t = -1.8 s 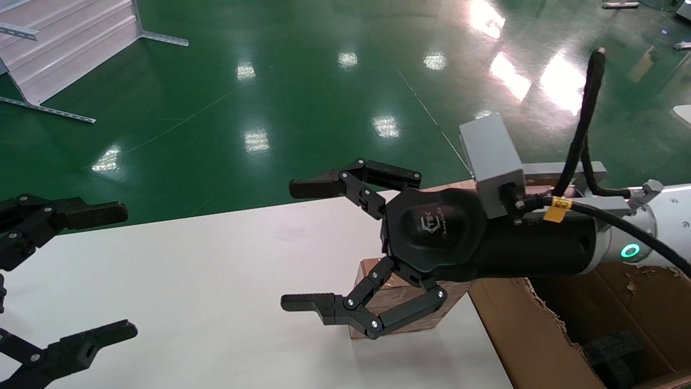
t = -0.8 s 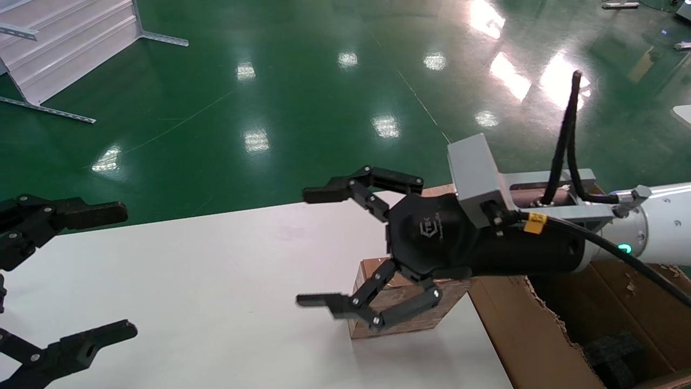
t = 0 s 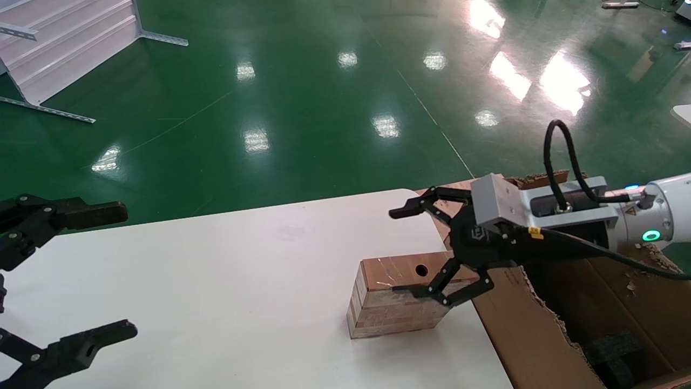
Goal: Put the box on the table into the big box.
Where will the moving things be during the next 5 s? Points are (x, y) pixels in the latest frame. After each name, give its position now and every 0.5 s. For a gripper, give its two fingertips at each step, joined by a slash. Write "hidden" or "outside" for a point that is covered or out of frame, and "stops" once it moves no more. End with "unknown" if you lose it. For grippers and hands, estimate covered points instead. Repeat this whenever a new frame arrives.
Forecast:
robot's right gripper: (390, 282)/(387, 224) (408, 275)/(406, 224) (411, 296)/(408, 246) (404, 290)/(401, 238) (404, 293)/(400, 239) (411, 306)/(408, 252) (416, 315)/(413, 262) stops

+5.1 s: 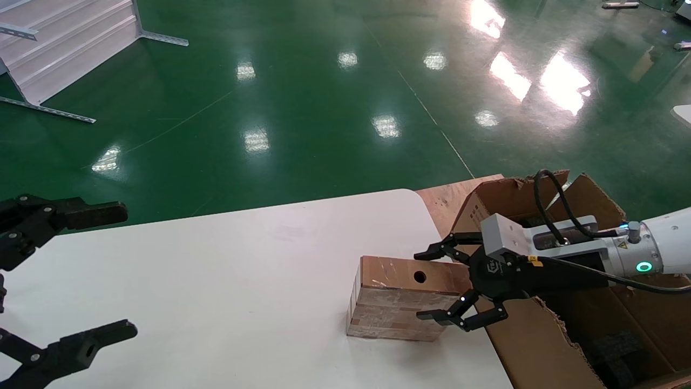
small brown cardboard box: (409, 298) (410, 300) (409, 283) (405, 237) (510, 135) (619, 196) (640, 271) (614, 238) (609, 249) (626, 236) (637, 238)
robot's left gripper: (58, 325)/(55, 220) (59, 324)/(56, 221) (66, 315)/(62, 225) (79, 291)/(76, 239) (84, 271)/(83, 255) stops
robot's right gripper: (419, 313)/(416, 266) (414, 306)/(412, 275) (412, 301)/(411, 280) (410, 262)/(410, 240) (516, 133)/(524, 108) (657, 180)/(671, 162) (666, 242)/(680, 230) (626, 219)/(640, 209) (622, 230)/(637, 224) (646, 210)/(663, 204) (678, 224)/outside

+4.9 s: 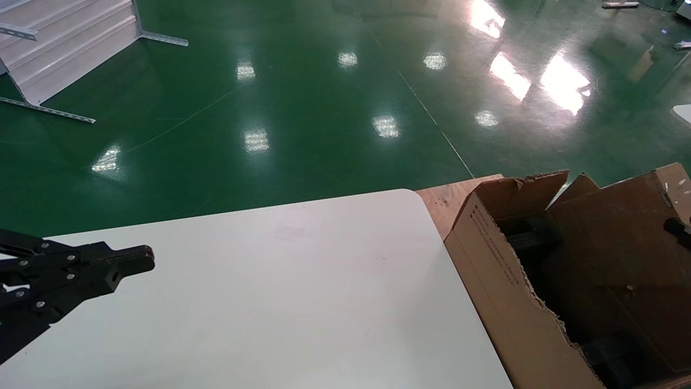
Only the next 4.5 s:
small brown cardboard box: (635, 234) (644, 250) (642, 262) (640, 274) (632, 285) (602, 296) (572, 307) stops
robot's left gripper: (85, 265)/(84, 260) (85, 265)/(84, 260) (85, 265)/(84, 260) (85, 265)/(84, 260) (85, 265)/(84, 260) (84, 268)/(84, 257) (81, 286)/(78, 243) (69, 311)/(65, 227) (59, 323)/(56, 220) (58, 324)/(55, 220)
robot's right gripper: (672, 219)/(690, 213) outside (689, 251)/outside (677, 265)/outside (669, 270)/(687, 267) (666, 272)/(687, 267) (653, 261)/(684, 252) (599, 185)/(634, 165) (576, 153)/(612, 129) (504, 162)/(526, 141)

